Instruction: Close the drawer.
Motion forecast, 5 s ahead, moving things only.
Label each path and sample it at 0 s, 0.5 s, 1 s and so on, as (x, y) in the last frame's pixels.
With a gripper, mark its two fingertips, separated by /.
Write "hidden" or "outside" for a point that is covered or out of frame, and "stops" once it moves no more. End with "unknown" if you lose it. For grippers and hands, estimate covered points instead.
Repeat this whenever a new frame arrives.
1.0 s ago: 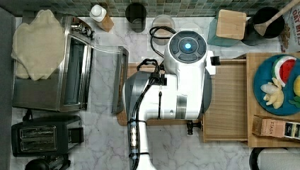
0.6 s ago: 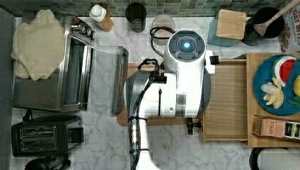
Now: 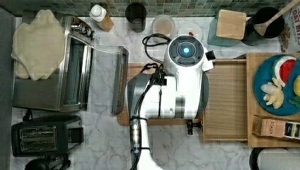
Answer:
wooden drawer with black handle: (231, 100) (231, 100) (231, 100) (231, 100) (235, 100) (240, 100) (244, 101) (266, 101) (272, 101) stops
gripper: (178, 81)/(174, 79) (176, 83)/(172, 82) (174, 89)/(171, 88) (181, 91)/(177, 90) (185, 96)/(181, 95) (189, 89)/(185, 89) (199, 91)/(196, 91) (220, 92)/(217, 92) (231, 93)/(227, 92) stops

